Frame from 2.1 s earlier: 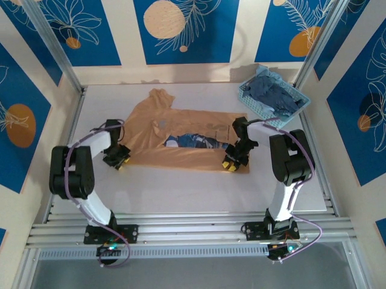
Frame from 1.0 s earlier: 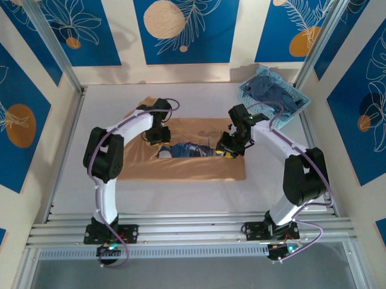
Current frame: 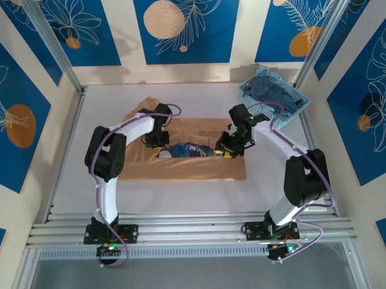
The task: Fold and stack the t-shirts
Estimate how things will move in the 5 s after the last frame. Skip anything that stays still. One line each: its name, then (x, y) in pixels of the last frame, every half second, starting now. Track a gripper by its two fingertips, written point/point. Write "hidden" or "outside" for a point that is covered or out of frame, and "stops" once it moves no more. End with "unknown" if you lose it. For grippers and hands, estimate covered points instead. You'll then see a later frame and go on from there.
tan t-shirt: (174, 146) (174, 146) (174, 146) (174, 146) (172, 155) (171, 158) (171, 160) stops
robot's left gripper: (159, 147)/(160, 147) (163, 147)/(163, 147) (157, 148)/(169, 150) (130, 160)/(137, 157) (126, 178)/(131, 174) (121, 156)/(129, 150) (134, 110)/(142, 106) (137, 112)/(145, 109) (140, 112)/(141, 112) (142, 108)/(142, 108) (144, 108)/(144, 108)
robot's right gripper: (217, 152)/(223, 155) (217, 151)/(223, 154) (216, 151)/(222, 154) (223, 162)/(228, 164) (221, 176)/(226, 178) (219, 162)/(227, 166) (219, 119)/(226, 123) (220, 116)/(227, 120) (222, 118)/(229, 122) (230, 125)/(237, 128) (232, 128)/(236, 130)

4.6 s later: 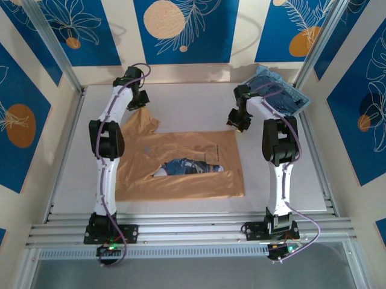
tan t-shirt: (170, 163) (170, 163) (170, 164) (171, 167) (171, 173) (171, 175) (171, 176) (171, 177) (171, 177) (171, 177) (172, 172)
robot's left gripper: (142, 106)/(142, 106) (144, 109)/(144, 109) (139, 117)/(139, 117) (126, 132)/(126, 132) (113, 154)/(113, 154) (115, 180)/(115, 180) (111, 182)/(111, 182) (112, 190)/(112, 190) (112, 162)/(119, 157) (113, 161)/(117, 158) (110, 157)/(113, 154)
robot's right gripper: (231, 126)/(237, 129) (232, 128)/(235, 130) (232, 129)/(232, 129) (235, 127)/(235, 127) (236, 145)/(236, 145) (242, 154)/(242, 154) (242, 167)/(242, 168) (242, 172)/(243, 172) (237, 156)/(244, 159) (229, 158)/(233, 160) (232, 152)/(236, 154)

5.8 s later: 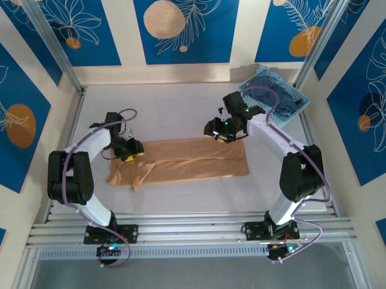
tan t-shirt: (177, 161) (177, 161) (177, 161) (177, 161) (177, 160) (177, 160) (177, 160) (178, 159) (190, 153) (199, 147) (200, 146)
robot's left gripper: (135, 157)/(143, 154) (133, 164)/(140, 162) (130, 185)/(138, 180) (132, 190)/(137, 187) (130, 177)/(130, 177) (120, 179)/(129, 177) (124, 166)/(133, 162) (133, 172)/(137, 170) (150, 127)/(155, 124) (188, 105)/(193, 101) (172, 96)/(182, 90)
robot's right gripper: (206, 134)/(216, 138) (206, 139)/(215, 143) (206, 141)/(215, 144) (205, 141)/(214, 145) (205, 142)/(214, 146) (206, 143)/(214, 146) (226, 141)/(233, 145) (231, 147)/(238, 149) (230, 172)/(237, 174) (206, 186)/(212, 189) (217, 162)/(227, 169)

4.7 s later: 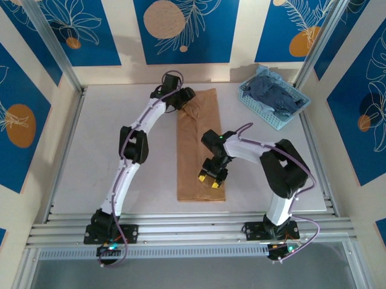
tan t-shirt: (200, 146) (200, 146) (200, 146) (200, 146) (200, 147) (200, 139) (200, 132) (200, 126) stops
robot's left gripper: (186, 102)/(194, 95) (165, 129)/(173, 124) (175, 199)/(185, 195) (179, 200)/(181, 199) (184, 201)/(184, 201) (185, 179)/(185, 179) (183, 147)/(183, 147) (182, 130)/(185, 128) (168, 141)/(177, 134) (176, 167)/(184, 159) (185, 155)/(185, 155)
robot's right gripper: (204, 180)/(213, 185) (226, 167)/(236, 174) (222, 191)/(231, 197) (220, 198)/(225, 201) (223, 198)/(223, 198) (223, 177)/(223, 178) (217, 142)/(218, 142) (213, 123)/(217, 127) (218, 122)/(226, 130) (219, 155)/(227, 163) (220, 151)/(220, 152)

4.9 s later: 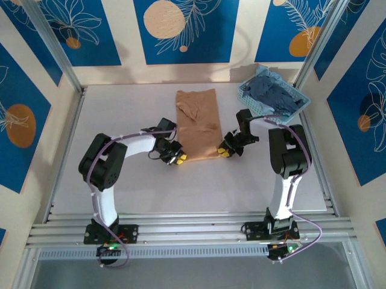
tan t-shirt: (199, 125) (203, 130) (203, 151) (204, 160) (206, 155) (207, 147) (207, 140) (206, 138) (195, 130) (164, 123) (133, 117)
robot's left gripper: (183, 161)/(185, 159) (181, 156)/(181, 156) (177, 173)/(177, 173) (182, 157)/(182, 157) (187, 139)/(187, 139) (178, 130)/(184, 123) (206, 159)/(215, 146) (219, 157)/(225, 143) (207, 144)/(207, 141) (158, 130)/(158, 128) (120, 124)/(121, 120)
robot's right gripper: (219, 152)/(221, 154) (221, 152)/(222, 153) (226, 175)/(226, 176) (227, 168)/(228, 169) (227, 144)/(228, 145) (218, 114)/(228, 129) (228, 125)/(240, 139) (234, 130)/(244, 146) (236, 129)/(245, 145) (237, 129)/(245, 145) (233, 130)/(242, 145)

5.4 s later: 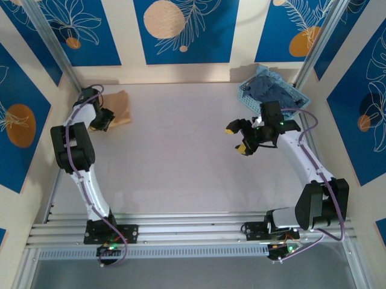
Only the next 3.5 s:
robot's left gripper: (108, 127)/(112, 122) (102, 123)/(107, 114) (101, 130)/(105, 122) (92, 127)/(97, 119) (86, 133)/(97, 118) (78, 131)/(96, 115) (100, 148)/(121, 143) (110, 138)/(131, 137)
robot's right gripper: (226, 132)/(236, 146) (224, 130)/(234, 144) (224, 129)/(233, 143) (221, 131)/(231, 145) (221, 128)/(234, 145) (247, 116)/(266, 129) (247, 139)/(268, 143) (245, 133)/(265, 134)

